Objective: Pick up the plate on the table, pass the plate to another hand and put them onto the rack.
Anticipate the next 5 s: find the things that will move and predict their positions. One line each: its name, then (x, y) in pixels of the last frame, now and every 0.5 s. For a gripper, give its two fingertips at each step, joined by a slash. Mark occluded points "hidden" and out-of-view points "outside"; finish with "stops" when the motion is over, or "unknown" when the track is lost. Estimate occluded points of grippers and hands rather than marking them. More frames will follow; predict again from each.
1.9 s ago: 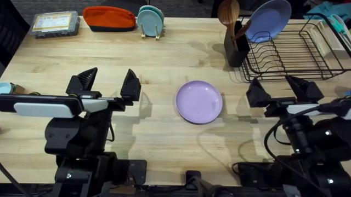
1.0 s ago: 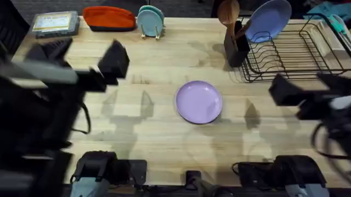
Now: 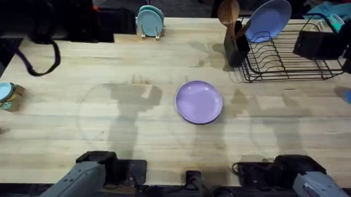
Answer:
purple plate: (199, 102) (199, 102) (199, 102) (199, 102) (199, 102) (199, 102) (199, 102) (198, 102) (198, 97) (198, 92) (199, 84)
left gripper: (125, 14)/(136, 21) (142, 38)/(162, 48) (154, 61)/(183, 72) (159, 78)/(186, 87) (164, 89)/(186, 99) (164, 91)/(185, 101) (166, 90)/(188, 101) (169, 90)/(185, 100) (174, 84)/(185, 90) (178, 77)/(185, 81) (182, 67)/(186, 69)

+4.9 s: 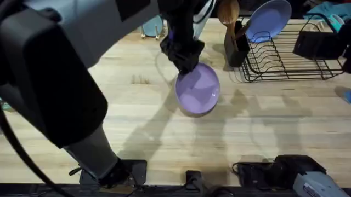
purple plate: (197, 88) (207, 65) (210, 57) (210, 57) (210, 57) (210, 57) (210, 58) (210, 58) (210, 58) (207, 55) (204, 59)
left gripper: (181, 72)/(185, 74) (188, 48)/(192, 51) (191, 38)/(194, 42) (191, 38)/(194, 42) (191, 38)/(194, 42) (191, 38)/(194, 42) (191, 38)/(194, 42) (191, 38)/(194, 42) (190, 38)/(194, 42) (186, 36)/(190, 40) (178, 31)/(206, 49)
right gripper: (294, 47)/(312, 56) (287, 46)/(306, 57) (273, 56)/(294, 65) (265, 62)/(286, 70) (254, 63)/(279, 71) (237, 64)/(267, 74) (224, 66)/(248, 71) (213, 71)/(235, 76) (215, 72)/(229, 75) (222, 73)/(225, 74) (224, 71)/(228, 72)

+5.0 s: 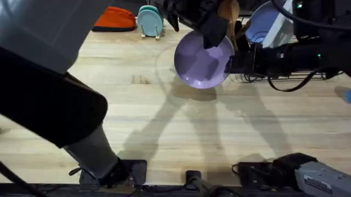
purple plate: (204, 59) (211, 71) (237, 72) (275, 64) (316, 42) (324, 26) (317, 20) (306, 16) (293, 15) (283, 19) (278, 24)
left gripper: (178, 31)/(206, 49) (174, 10)/(206, 31) outside outside outside outside outside outside outside outside outside
right gripper: (224, 71)/(228, 72) (231, 80)/(234, 82) (263, 79)/(266, 82) (306, 75)/(309, 79) (341, 71)/(344, 76) outside outside (328, 17)/(329, 22) (317, 17)/(318, 20) (304, 21)/(306, 25) (296, 26)/(300, 29)

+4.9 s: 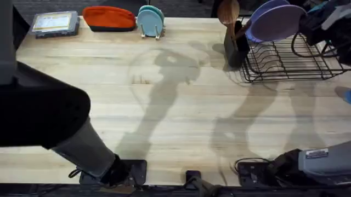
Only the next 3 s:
purple plate: (279, 23) (273, 27) (270, 30) stops
right gripper: (299, 23)/(301, 26) (283, 36)/(295, 41) (277, 43)/(295, 49) (286, 41)/(303, 49) (294, 40)/(309, 48) (296, 38)/(312, 46) (299, 37)/(315, 45)

